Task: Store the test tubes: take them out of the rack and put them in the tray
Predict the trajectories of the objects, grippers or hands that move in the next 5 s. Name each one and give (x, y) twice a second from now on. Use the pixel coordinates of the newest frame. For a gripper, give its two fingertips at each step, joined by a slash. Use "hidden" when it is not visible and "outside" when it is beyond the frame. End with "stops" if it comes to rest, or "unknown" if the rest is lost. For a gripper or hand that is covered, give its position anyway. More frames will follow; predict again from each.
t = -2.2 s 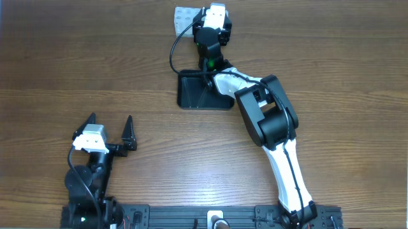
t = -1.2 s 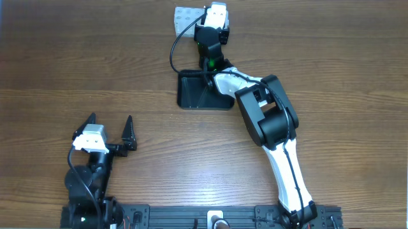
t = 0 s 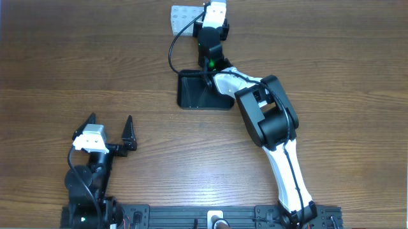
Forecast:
robot's right gripper: outside outside outside (218, 12)/(220, 13) (215, 46)/(217, 46) (216, 65)/(218, 65) (211, 64)/(224, 68) (203, 9)/(224, 13) (201, 8)/(223, 7) (199, 4)/(219, 4) outside

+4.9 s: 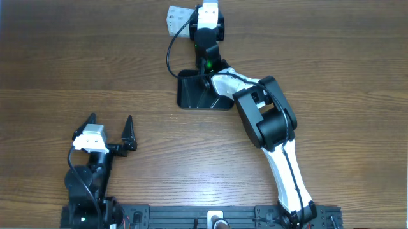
robot's right gripper: outside outside outside outside outside outside (208, 1)/(208, 1) outside outside outside outside

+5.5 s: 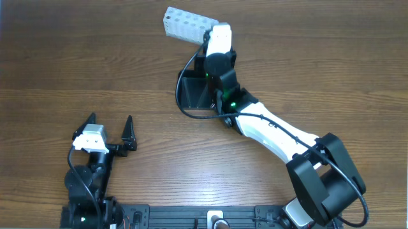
robot's right gripper: (211, 31)/(211, 30) (218, 57)/(218, 57) (221, 66)/(221, 66) (220, 66)/(222, 67) (219, 71)/(227, 73) (209, 61)/(234, 67) (234, 23)/(270, 25) (284, 80)/(324, 76) (282, 110)/(321, 106) (275, 116)/(310, 112) (275, 116)/(310, 112)

